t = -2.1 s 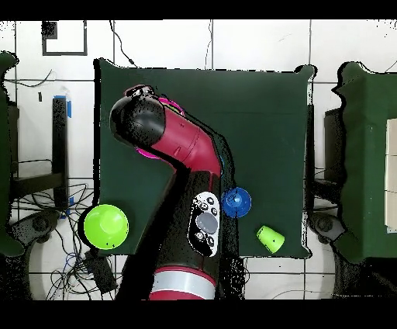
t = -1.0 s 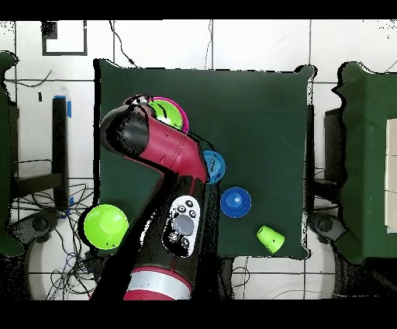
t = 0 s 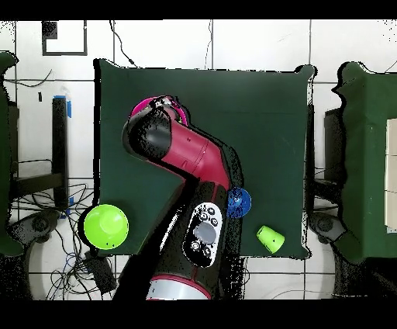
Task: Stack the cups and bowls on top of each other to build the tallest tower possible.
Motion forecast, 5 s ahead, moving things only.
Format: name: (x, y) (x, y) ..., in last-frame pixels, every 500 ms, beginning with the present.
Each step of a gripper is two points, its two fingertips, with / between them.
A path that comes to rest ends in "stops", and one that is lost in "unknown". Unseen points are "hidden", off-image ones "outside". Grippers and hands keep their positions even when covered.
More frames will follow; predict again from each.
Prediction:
robot gripper: (162, 110)/(163, 120) (164, 114)/(165, 124) (158, 120)/(158, 130) (147, 127)/(145, 137) (145, 129)/(143, 139) (159, 131)/(160, 140) (181, 135)/(183, 144) (202, 141)/(206, 151) (214, 148)/(218, 157) (216, 150)/(220, 158) (218, 149)/(221, 157)

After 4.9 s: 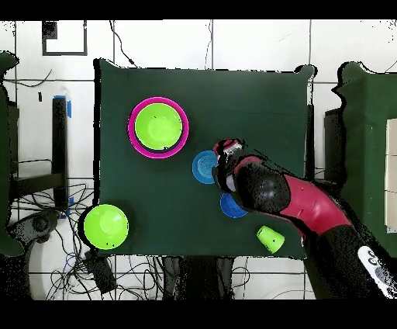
robot gripper: (218, 149)/(221, 156) (218, 150)/(221, 157) (221, 154)/(224, 160) (226, 160)/(229, 166) (232, 171)/(234, 175) (238, 182)/(240, 185) (243, 187)/(244, 190) (248, 189)/(249, 192) (258, 192)/(258, 194) (268, 197)/(267, 199) (276, 203)/(274, 204)

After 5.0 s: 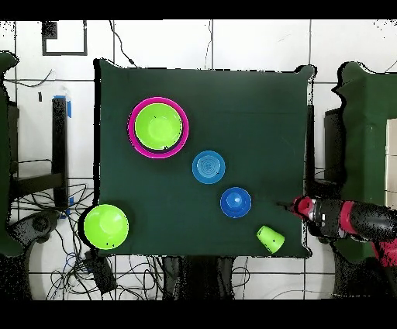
robot gripper: (277, 203)/(275, 204) (276, 206)/(274, 207) (276, 211)/(273, 211) (276, 215)/(273, 214) (277, 219)/(274, 218) (282, 222)/(278, 220) (287, 223)/(283, 222) (292, 227)/(288, 225) (291, 233)/(288, 232) (284, 240)/(281, 237) (272, 240)/(270, 237)

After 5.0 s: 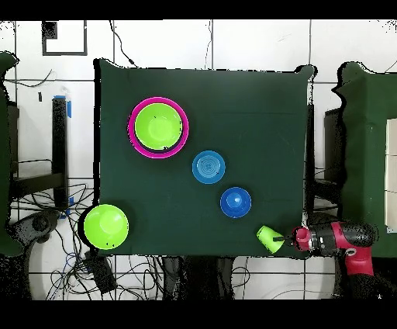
green plastic cup: (271, 239) (268, 240) (267, 240) (269, 234) (276, 217) (287, 199) (290, 191) (281, 180) (266, 172) (238, 166) (208, 160)
robot gripper: (273, 240)/(270, 237) (266, 239)/(265, 237) (263, 237)/(263, 236) (265, 231)/(265, 230) (271, 213)/(271, 214) (280, 196)/(280, 197) (281, 188)/(282, 189) (272, 178)/(273, 180) (258, 171)/(259, 173) (230, 166)/(232, 168) (199, 161)/(201, 163)

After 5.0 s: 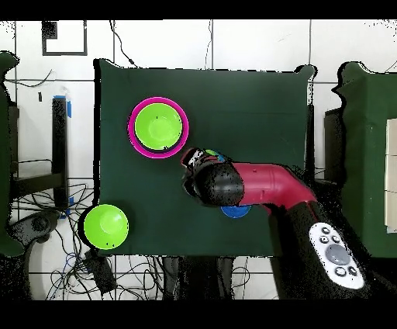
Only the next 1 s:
green plastic cup: (208, 160) (185, 144) hidden
robot gripper: (199, 161)/(201, 163) (177, 144)/(179, 146) (185, 129)/(187, 130)

